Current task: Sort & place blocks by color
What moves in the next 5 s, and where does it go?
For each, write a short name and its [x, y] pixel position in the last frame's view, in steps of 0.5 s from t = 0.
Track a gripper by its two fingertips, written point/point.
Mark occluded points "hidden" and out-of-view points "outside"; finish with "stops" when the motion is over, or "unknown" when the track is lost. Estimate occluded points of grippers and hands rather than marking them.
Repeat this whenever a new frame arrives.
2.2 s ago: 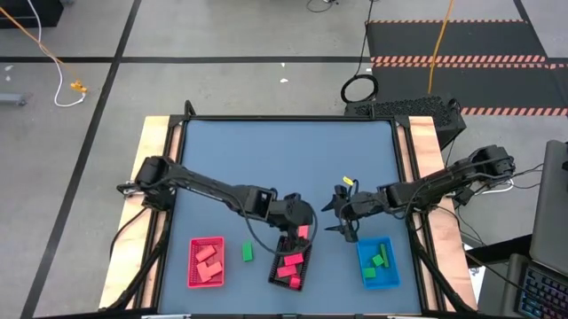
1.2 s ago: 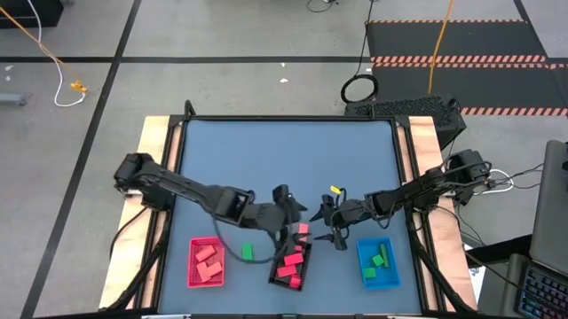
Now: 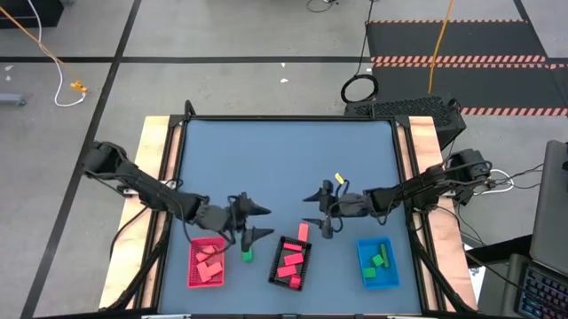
robot's left gripper: [272, 213]/[275, 231] [250, 217]/[258, 232] [246, 224]/[257, 236] [252, 235]/[263, 249] [259, 243]/[268, 258] [258, 243]/[268, 259] [261, 244]/[271, 259] [256, 239]/[265, 256] [253, 255]/[262, 272] [260, 255]/[269, 272] [262, 256]/[270, 273]
robot's right gripper: [302, 218]/[303, 201] [290, 203]/[292, 185] [303, 218]/[301, 201] [316, 247]/[311, 229] [310, 254]/[307, 236] [303, 253]/[300, 235] [300, 246]/[298, 228] [305, 253]/[301, 234] [307, 261]/[303, 242] [305, 257]/[302, 238] [303, 253]/[301, 235]

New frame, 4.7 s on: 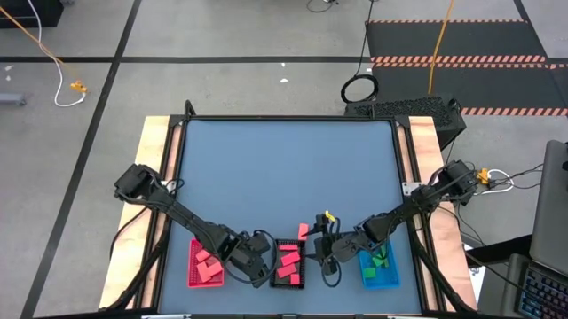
red rectangular block: [303, 232] [303, 232] [303, 232] [303, 232] [303, 232] [303, 232] [303, 232] [303, 232] [303, 232] [302, 226] [301, 193]
robot's left gripper: [261, 256]/[270, 272] [261, 255]/[269, 272] [262, 252]/[271, 269] [261, 250]/[270, 267] [262, 242]/[271, 258] [262, 239]/[272, 255] [256, 230]/[264, 247] [259, 194]/[267, 216] [260, 192]/[268, 214] [260, 192]/[268, 214] [273, 176]/[280, 199]
robot's right gripper: [304, 255]/[302, 237] [304, 254]/[302, 236] [305, 255]/[302, 237] [309, 247]/[307, 229] [310, 237]/[308, 219] [312, 233]/[311, 215] [311, 230]/[305, 213] [309, 239]/[300, 225] [306, 242]/[296, 229] [312, 231]/[308, 225] [305, 195]/[304, 188]

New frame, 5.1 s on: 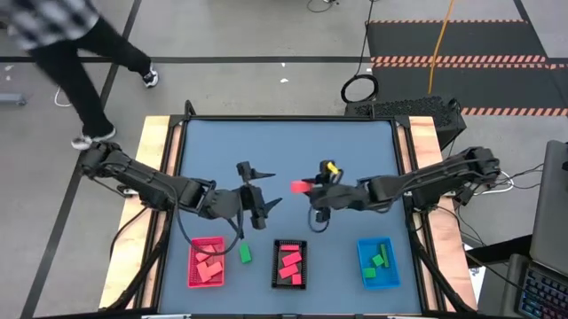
red rectangular block: [301, 186] [301, 189] [302, 191] [298, 192] [293, 192] [287, 192] [255, 212] [220, 243] [210, 253] [213, 256] [214, 257]
robot's left gripper: [277, 174]/[283, 197] [297, 179]/[302, 202] [299, 181]/[303, 205] [301, 182]/[304, 206] [303, 194]/[303, 203] [301, 193]/[302, 202] [255, 206]/[256, 215] [204, 243]/[209, 249] [199, 253]/[204, 260] [206, 241]/[218, 253] [242, 232]/[237, 248]

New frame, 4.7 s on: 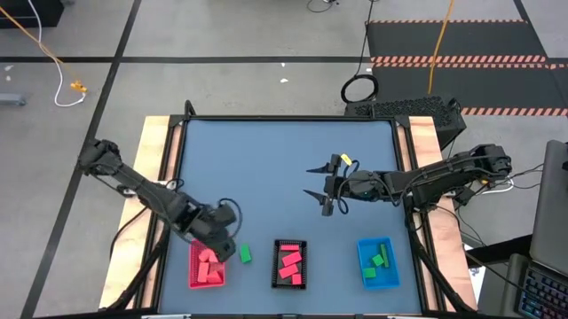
green rectangular block: [245, 253] hidden hidden hidden hidden hidden hidden [286, 219] [285, 213] [284, 220] [285, 223]
robot's left gripper: [227, 232]/[236, 246] [252, 240]/[244, 254] [251, 251]/[240, 261] [252, 255]/[240, 263] [253, 255]/[240, 263] [251, 257]/[245, 261] [281, 241]/[277, 248] [288, 212]/[288, 221] [287, 212]/[288, 218] [287, 217]/[288, 223] [289, 221]/[290, 227]
robot's right gripper: [303, 189]/[307, 172] [305, 187]/[309, 170] [305, 185]/[310, 168] [305, 185]/[310, 168] [306, 185]/[310, 168] [306, 185]/[310, 168] [305, 185]/[309, 168] [314, 209]/[313, 190] [304, 227]/[302, 211] [291, 230]/[288, 214] [286, 228]/[284, 214]

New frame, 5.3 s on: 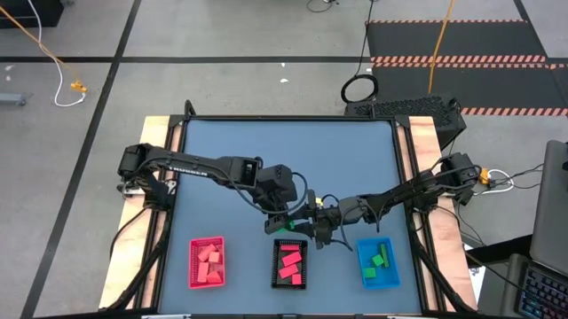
green rectangular block: [286, 225] [286, 223] [302, 204] [319, 190] [323, 188] [323, 188] [323, 188] [323, 188] [323, 188] [324, 188] [330, 195]
robot's left gripper: [289, 222]/[290, 228] [283, 213]/[284, 225] [264, 208]/[269, 223] [251, 244]/[254, 255] [240, 275]/[241, 282] [232, 283]/[233, 291] [225, 287]/[226, 295] [250, 271]/[250, 279] [267, 278]/[267, 286] [267, 277]/[267, 284] [263, 228]/[264, 236]
robot's right gripper: [286, 226]/[284, 217] [286, 226]/[285, 219] [303, 203]/[303, 197] [324, 190]/[325, 183] [326, 189]/[328, 182] stops

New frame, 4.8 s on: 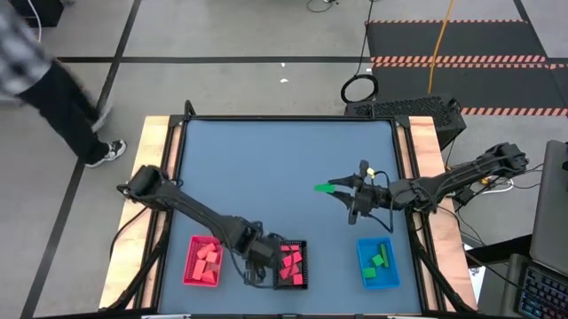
green rectangular block: [325, 188] [341, 209] [356, 230] [372, 251] [379, 261] [374, 262] [367, 263] stops
robot's left gripper: [261, 255]/[262, 262] [281, 185]/[283, 192] [308, 172]/[309, 179] [316, 173]/[316, 181] [315, 169]/[316, 177] [314, 173]/[314, 181] [313, 178]/[313, 186] [317, 183]/[317, 191] [317, 183]/[316, 191] [316, 177]/[316, 185] [317, 177]/[317, 185]
robot's right gripper: [327, 189]/[329, 181] [335, 200]/[335, 192] [357, 240]/[354, 233] [375, 249]/[375, 245] [381, 259]/[383, 255] [379, 261]/[381, 255] [379, 261]/[382, 254] [367, 258]/[366, 250] [340, 218]/[340, 205] [328, 197]/[329, 185] [326, 183]/[329, 171]

